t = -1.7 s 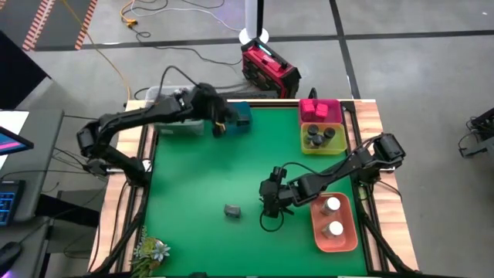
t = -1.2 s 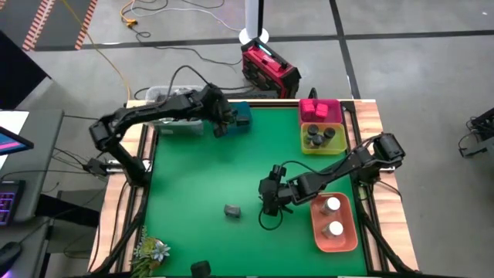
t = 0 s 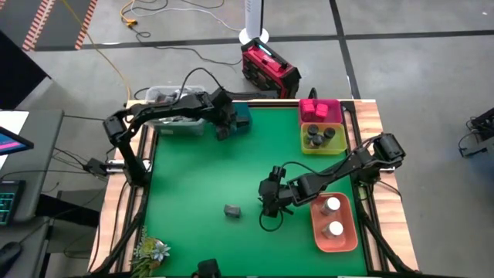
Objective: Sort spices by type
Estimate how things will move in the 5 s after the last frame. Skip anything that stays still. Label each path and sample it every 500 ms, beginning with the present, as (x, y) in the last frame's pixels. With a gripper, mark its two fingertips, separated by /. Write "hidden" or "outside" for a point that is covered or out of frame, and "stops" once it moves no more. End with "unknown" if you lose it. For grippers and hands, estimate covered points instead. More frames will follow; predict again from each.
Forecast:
small dark spice jar: (232, 211) (232, 211) (232, 211) (232, 211) (232, 211) (232, 211) (232, 211) (232, 211) (235, 204) (239, 194) hidden
robot's left gripper: (226, 117)/(229, 128) (230, 124)/(231, 135) (233, 172)/(228, 184) (228, 168)/(224, 182) (230, 188)/(225, 202) (233, 199)/(230, 213) (236, 195)/(233, 210) (236, 203)/(231, 217) (236, 205)/(234, 211) (242, 172)/(241, 178) (243, 111)/(244, 118)
robot's right gripper: (258, 199)/(263, 182) (259, 200)/(263, 183) (266, 201)/(271, 184) (267, 204)/(271, 186) (267, 184)/(272, 167) (290, 152)/(296, 138) stops

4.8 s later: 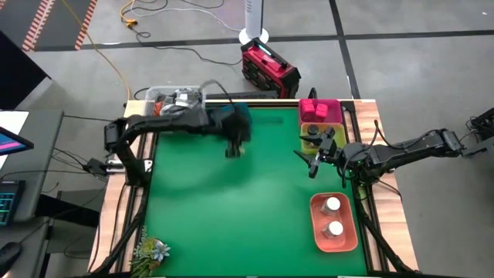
robot's left gripper: (244, 135)/(244, 142) (241, 98)/(243, 103) (242, 97)/(244, 102) (235, 102)/(237, 107) (234, 106)/(236, 112) (233, 106)/(236, 114) (239, 103)/(241, 113) (220, 129)/(222, 139) (205, 140)/(208, 150) (195, 148)/(198, 157) (194, 157)/(196, 167)
robot's right gripper: (293, 151)/(300, 136) (293, 151)/(299, 136) (293, 150)/(299, 136) (293, 151)/(299, 136) (293, 151)/(299, 137) (293, 151)/(299, 137) (294, 153)/(300, 138) (301, 152)/(306, 138) (303, 156)/(307, 142) (308, 156)/(311, 143) (309, 153)/(313, 141)

